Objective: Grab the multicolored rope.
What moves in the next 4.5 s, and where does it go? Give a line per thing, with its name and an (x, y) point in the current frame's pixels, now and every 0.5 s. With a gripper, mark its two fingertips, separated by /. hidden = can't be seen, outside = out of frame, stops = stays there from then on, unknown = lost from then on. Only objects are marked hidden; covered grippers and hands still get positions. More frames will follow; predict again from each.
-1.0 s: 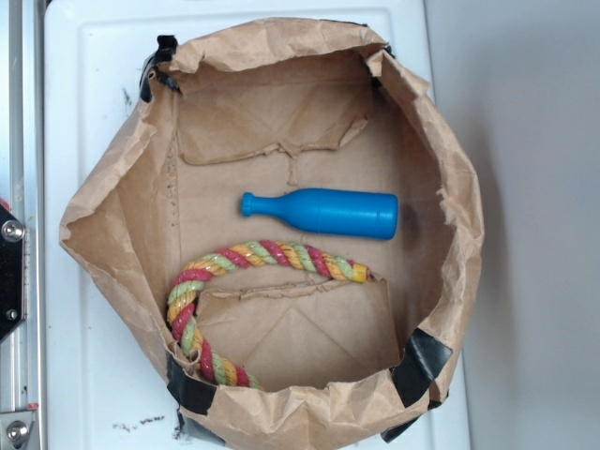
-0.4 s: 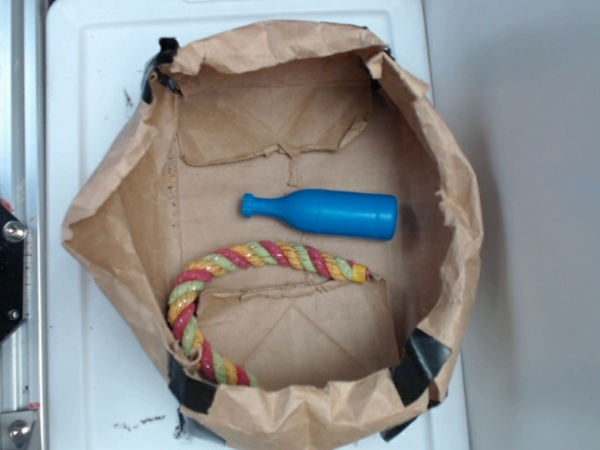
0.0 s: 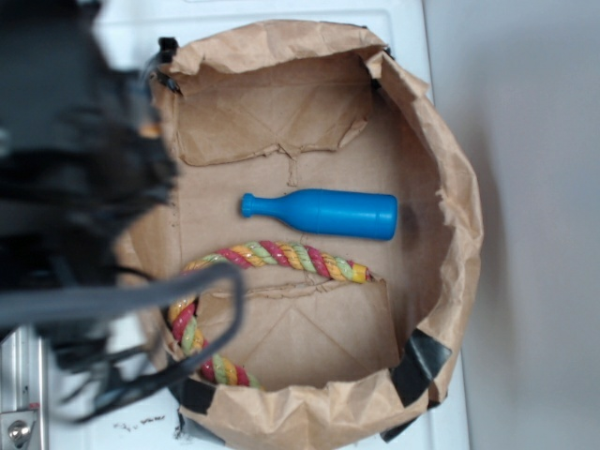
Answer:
black robot gripper: (80, 211)/(103, 305) (187, 192)/(215, 277) (186, 192)/(214, 277) (195, 200)/(222, 283) (223, 217)/(247, 303) (241, 230)/(262, 318) (220, 230)/(244, 312) (225, 233)/(246, 297) (236, 250)/(245, 276) (225, 259)/(235, 286)

